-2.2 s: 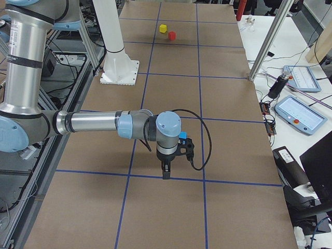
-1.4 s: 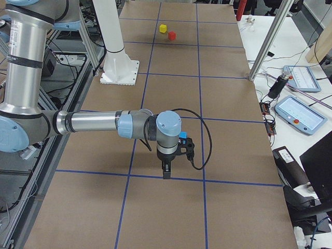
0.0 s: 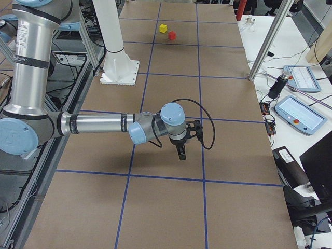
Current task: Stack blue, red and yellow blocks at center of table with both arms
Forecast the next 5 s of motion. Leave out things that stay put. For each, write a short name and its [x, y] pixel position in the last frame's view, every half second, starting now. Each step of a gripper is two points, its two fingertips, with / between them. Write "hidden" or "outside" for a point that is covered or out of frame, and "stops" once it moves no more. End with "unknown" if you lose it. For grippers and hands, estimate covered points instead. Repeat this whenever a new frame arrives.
blue block: hidden hidden hidden [183, 137] [183, 137] [189, 119] [196, 97] [193, 87] [189, 78] [187, 72] [187, 73]
robot's right gripper: [180, 141]/[183, 158] [181, 131]/[183, 145] [184, 131]/[187, 144] [182, 133]/[185, 145] [181, 134]/[183, 143] [189, 121]/[192, 127] [194, 96]/[197, 102] [191, 79]/[193, 84] [186, 71]/[187, 75] [185, 71]/[186, 76] [189, 68]/[190, 74]

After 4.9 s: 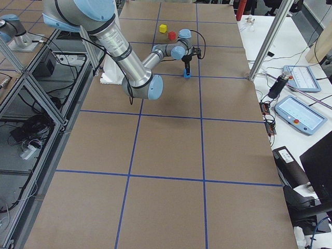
red block: [172, 36] [172, 36] [172, 36] [172, 36] [172, 36] [172, 36] [173, 35] [176, 34] [180, 33] [184, 36] [188, 42]
robot's left gripper: outside outside [193, 1]/[187, 5] [187, 18]/[181, 20] [182, 29]/[174, 32] [176, 33]/[169, 35] [174, 35]/[167, 37] [172, 38]/[168, 39] [178, 34]/[174, 35] [188, 35]/[185, 37] [189, 42]/[188, 45]
robot's right gripper: [187, 70]/[188, 75] [202, 62]/[204, 71] [215, 83]/[221, 93] [217, 111]/[227, 123] [209, 133]/[220, 147] [204, 142]/[215, 157] [203, 145]/[213, 160] [202, 145]/[213, 161] [201, 152]/[211, 169] [197, 159]/[203, 178] [192, 165]/[196, 184]

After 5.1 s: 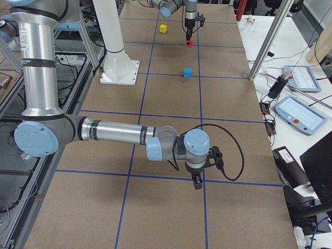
red block: [189, 43] [187, 56] [188, 61] [188, 64] [188, 67] stops
robot's left gripper: [189, 43]/[187, 46] [186, 57]/[186, 61] [188, 62]/[187, 67] [189, 66]/[189, 70] [188, 66]/[188, 71] [186, 67]/[186, 72] [186, 67]/[186, 72] [186, 67]/[186, 72] [187, 67]/[187, 72] [187, 63]/[187, 71] [187, 49]/[185, 56]

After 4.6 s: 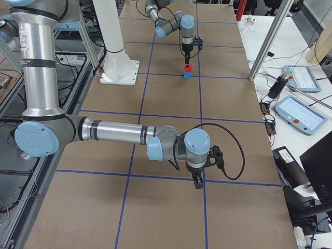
yellow block: [163, 29] [163, 29] [163, 29] [163, 29] [163, 29] [163, 29] [163, 29] [163, 29] [163, 30] [169, 34] [174, 38]
robot's left gripper: [187, 61]/[187, 69] [188, 44]/[185, 50] [189, 23]/[184, 29] [181, 18]/[177, 23] [173, 18]/[169, 22] [168, 24]/[165, 29] [165, 26]/[162, 31] [164, 28]/[160, 33] [163, 30]/[161, 33] [165, 31]/[162, 33] [175, 39]/[172, 41]

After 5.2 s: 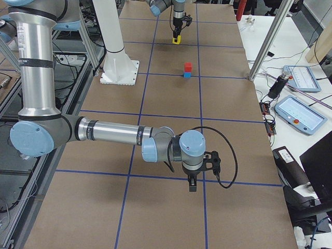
yellow block: [176, 39] [182, 49] [187, 58] [187, 60] stops
robot's left gripper: [177, 41]/[175, 44] [184, 52]/[183, 55] [187, 59]/[186, 63] [188, 61]/[188, 65] [188, 61]/[188, 66] [188, 61]/[188, 66] [188, 61]/[188, 66] [189, 61]/[189, 66] [189, 60]/[189, 66] [189, 56]/[189, 63] [192, 40]/[190, 47]

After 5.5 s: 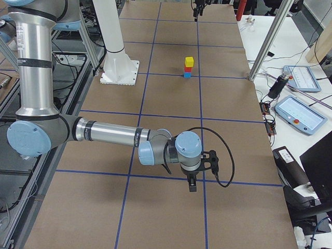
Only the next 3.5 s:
robot's left gripper: [199, 17]/[195, 22] outside/[197, 1] outside outside outside stops

